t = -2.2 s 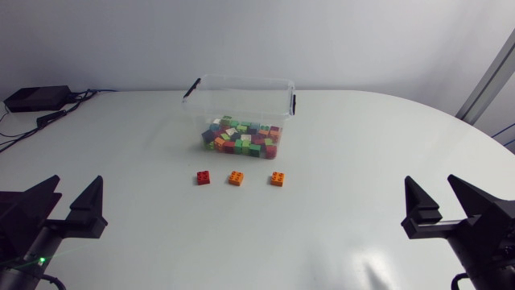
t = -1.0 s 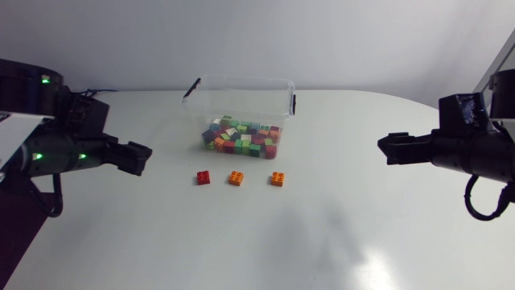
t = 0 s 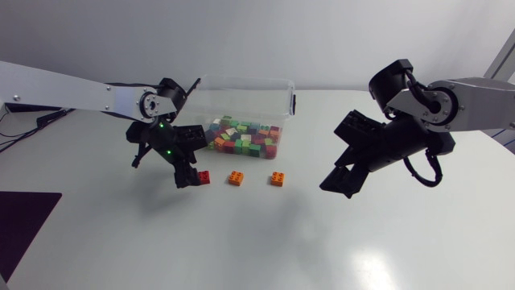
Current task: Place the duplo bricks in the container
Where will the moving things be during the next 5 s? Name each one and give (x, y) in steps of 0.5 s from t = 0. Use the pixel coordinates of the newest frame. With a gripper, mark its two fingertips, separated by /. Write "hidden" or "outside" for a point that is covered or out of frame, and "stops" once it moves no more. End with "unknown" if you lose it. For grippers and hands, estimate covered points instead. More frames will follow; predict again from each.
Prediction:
red duplo brick: (203, 177) (203, 177) (202, 171) (200, 164) (204, 111) (220, 83) (224, 126) stops
orange duplo brick: (277, 179) (277, 179) (277, 179) (277, 179) (277, 179) (285, 179) (294, 156) (284, 127) (275, 98) (262, 82) (260, 96)
robot's left gripper: (195, 165)/(199, 189) (201, 175)/(202, 188) (201, 183)/(202, 190) (195, 166)/(195, 175) (199, 114)/(200, 123) (215, 88)/(219, 94) (214, 93)/(229, 104) (189, 37)/(213, 50) (182, 81)/(206, 94) (183, 135)/(202, 159) (194, 169)/(210, 198)
robot's right gripper: (320, 193)/(336, 169) (306, 194)/(319, 173) (289, 196)/(299, 174) (277, 192)/(285, 170) (276, 189)/(279, 177) (283, 186)/(285, 177) (292, 165)/(294, 155) (289, 156)/(293, 147) (275, 98)/(283, 89) (257, 85)/(265, 79) (251, 65)/(260, 60)

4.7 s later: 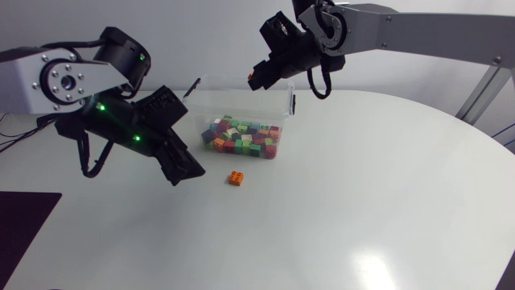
orange duplo brick: (255, 79) (264, 108) (269, 125) stops
orange duplo brick: (236, 178) (236, 178) (236, 178) (236, 178) (236, 178) (230, 164) (214, 97) hidden (233, 115) (242, 131) (247, 139)
robot's left gripper: (186, 153)/(204, 179) (200, 174)/(218, 202) (212, 173)/(236, 192) (218, 174)/(244, 188) (226, 179)/(245, 187) (227, 179)/(237, 182) (211, 91)/(223, 94) (217, 83)/(228, 85) (223, 75)/(240, 79) (187, 49)/(222, 59) (114, 40)/(158, 50)
robot's right gripper: (252, 82)/(261, 77) (248, 71)/(267, 60) (264, 52)/(297, 37) (322, 60)/(361, 50) (354, 70)/(397, 61) (381, 85)/(426, 75) (389, 121)/(435, 111) (408, 133)/(458, 125) (414, 154)/(465, 149) (418, 153)/(471, 148) (425, 159)/(479, 155)

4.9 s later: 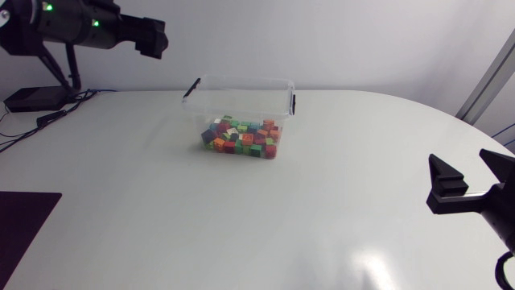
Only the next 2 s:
robot's left gripper: (130, 37)/(171, 48) (59, 62)/(110, 74) (39, 104)/(92, 116) (52, 147)/(102, 157) (69, 180)/(112, 183)
robot's right gripper: (422, 160)/(475, 155) (426, 169)/(481, 166) (424, 176)/(478, 172) (413, 181)/(463, 177) (403, 180)/(448, 179)

